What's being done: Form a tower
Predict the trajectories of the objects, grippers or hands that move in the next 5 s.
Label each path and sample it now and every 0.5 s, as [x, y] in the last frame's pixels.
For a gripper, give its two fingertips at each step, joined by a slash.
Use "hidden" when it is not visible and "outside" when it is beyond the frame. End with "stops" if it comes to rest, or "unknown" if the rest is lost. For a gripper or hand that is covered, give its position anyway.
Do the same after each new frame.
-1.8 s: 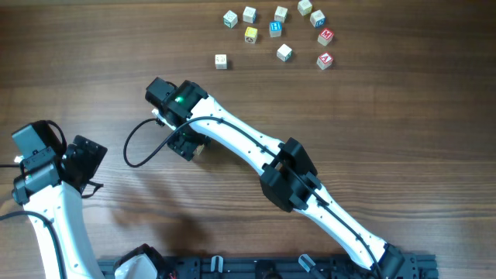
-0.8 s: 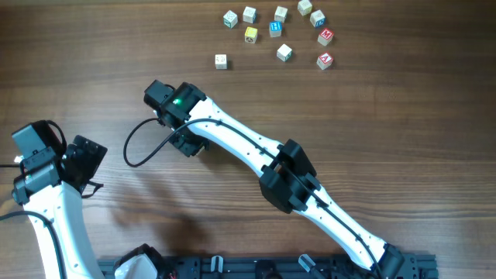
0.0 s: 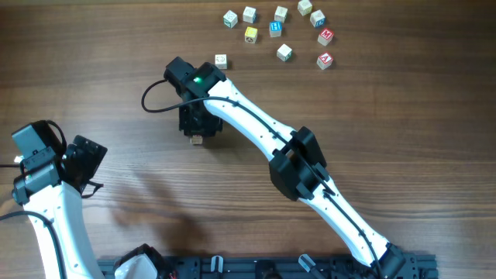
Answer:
blue-topped letter block: [197, 138] [209, 133] hidden hidden hidden hidden [201, 122] hidden hidden hidden hidden
robot's right gripper: [191, 136]/[201, 136] [206, 125]/[215, 126] [196, 132]/[205, 133] [200, 131]/[209, 131] [196, 130]/[217, 131] [190, 129]/[223, 130] [180, 111]/[219, 101] [196, 143]/[213, 106] [210, 145]/[207, 108] [200, 137]/[192, 100] [204, 143]/[197, 108]

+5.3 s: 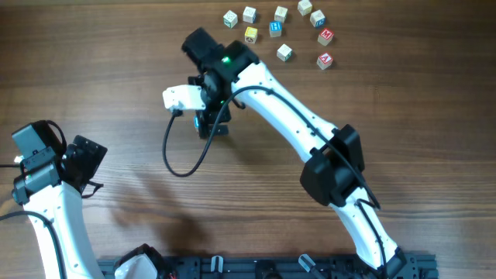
robot's right gripper: [203, 136]/[195, 100] [200, 135]/[193, 99] [203, 139]/[199, 105] [205, 142]/[201, 110] [204, 140]/[202, 112] [204, 139]/[202, 114] [204, 135]/[202, 119] [203, 135]/[202, 122] [203, 135]/[203, 122] stops

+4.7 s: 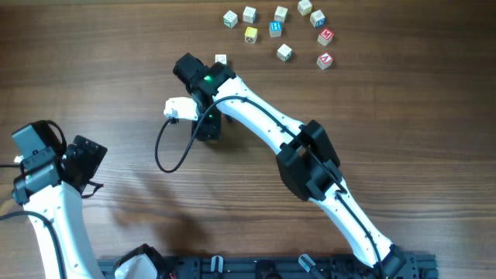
robot's right gripper: [201, 139]/[202, 117] [202, 141]/[203, 113] [208, 139]/[222, 104] [279, 77]/[320, 63] [341, 60]/[398, 56] [345, 62]/[403, 56] [368, 56]/[432, 50] [397, 128]/[456, 136] [375, 132]/[420, 132] [387, 134]/[426, 141] [379, 139]/[419, 145]

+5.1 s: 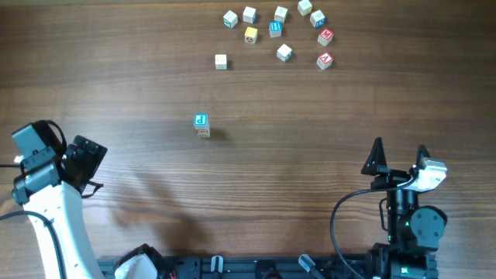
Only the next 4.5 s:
robot's left gripper: [74, 189]/[95, 152] [74, 189]/[95, 152] [83, 178]/[111, 144] [99, 170]/[133, 149] [116, 140]/[148, 135] [131, 149]/[170, 145] [134, 149]/[174, 147] stops

